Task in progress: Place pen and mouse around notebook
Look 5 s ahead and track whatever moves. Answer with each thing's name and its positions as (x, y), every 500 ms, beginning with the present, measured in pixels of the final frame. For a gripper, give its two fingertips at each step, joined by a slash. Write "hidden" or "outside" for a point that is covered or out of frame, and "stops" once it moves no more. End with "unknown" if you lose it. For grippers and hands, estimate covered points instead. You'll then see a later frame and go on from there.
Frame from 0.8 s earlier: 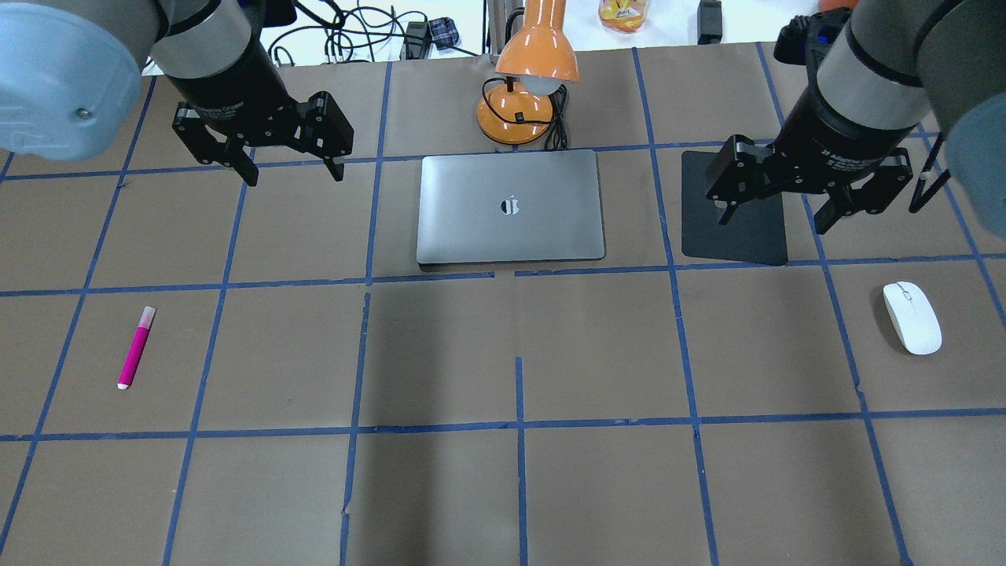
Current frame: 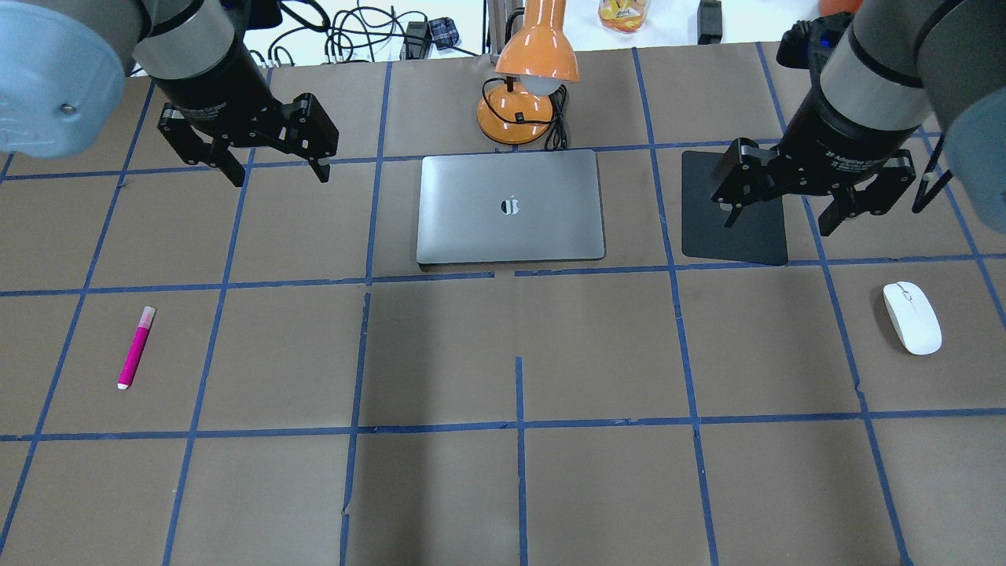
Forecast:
pink pen: (137, 347) (137, 347) (137, 347) (137, 347) (139, 348) (142, 349) (172, 343) (294, 317) (415, 311) (472, 317) (506, 327)
robot's left gripper: (244, 181)/(322, 176) (159, 225)/(229, 227) (84, 272)/(143, 278) (94, 319)/(146, 327) (120, 342)/(159, 345) (141, 348)/(150, 348) (176, 337)/(187, 334) (298, 321)/(307, 314) (452, 317)/(456, 307) (501, 332)/(502, 323) (511, 328)/(513, 314)
robot's right gripper: (729, 221)/(817, 228) (775, 217)/(863, 231) (877, 228)/(963, 243) (906, 257)/(979, 260) (899, 277)/(965, 278) (896, 290)/(957, 288) (890, 302)/(949, 299) (885, 307)/(944, 303) (883, 310)/(938, 307) (883, 312)/(935, 309) (891, 312)/(928, 310)

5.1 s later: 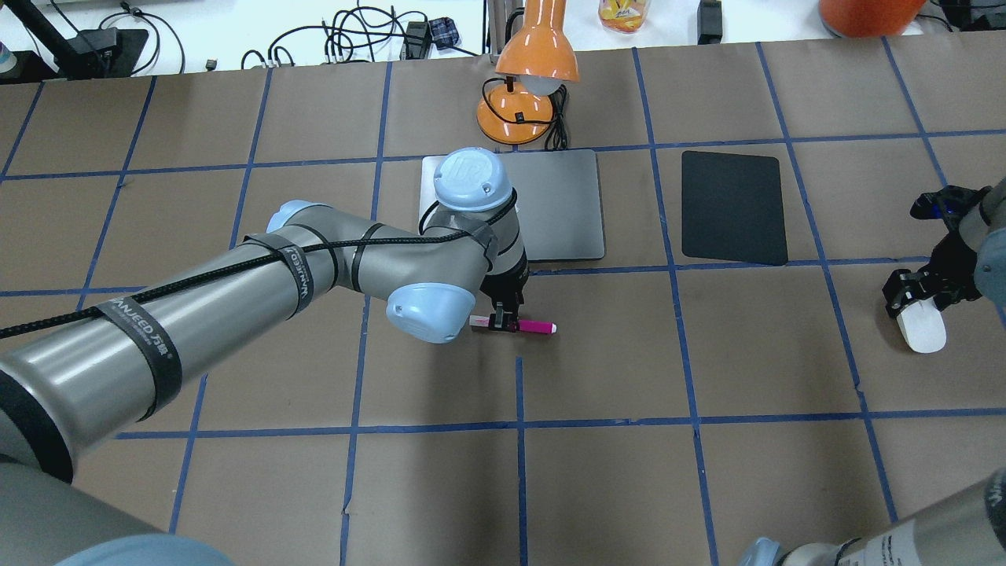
white computer mouse: (918, 319) (873, 275) (828, 231) (783, 187) (738, 180) (732, 186) stops
robot's left gripper: (513, 324)/(516, 305) (484, 278)/(515, 231) (407, 246)/(470, 223) (296, 234)/(368, 227) (257, 220)/(336, 212) (254, 217)/(333, 209) (248, 215)/(327, 206) (246, 214)/(326, 205) stops
robot's right gripper: (892, 311)/(929, 309) (889, 277)/(927, 273) (823, 216)/(860, 214) (752, 175)/(786, 176) (714, 174)/(747, 175) (710, 178)/(747, 178) (716, 165)/(771, 166) (742, 164)/(812, 167) (707, 194)/(787, 200) (712, 204)/(795, 210) (719, 202)/(804, 209)

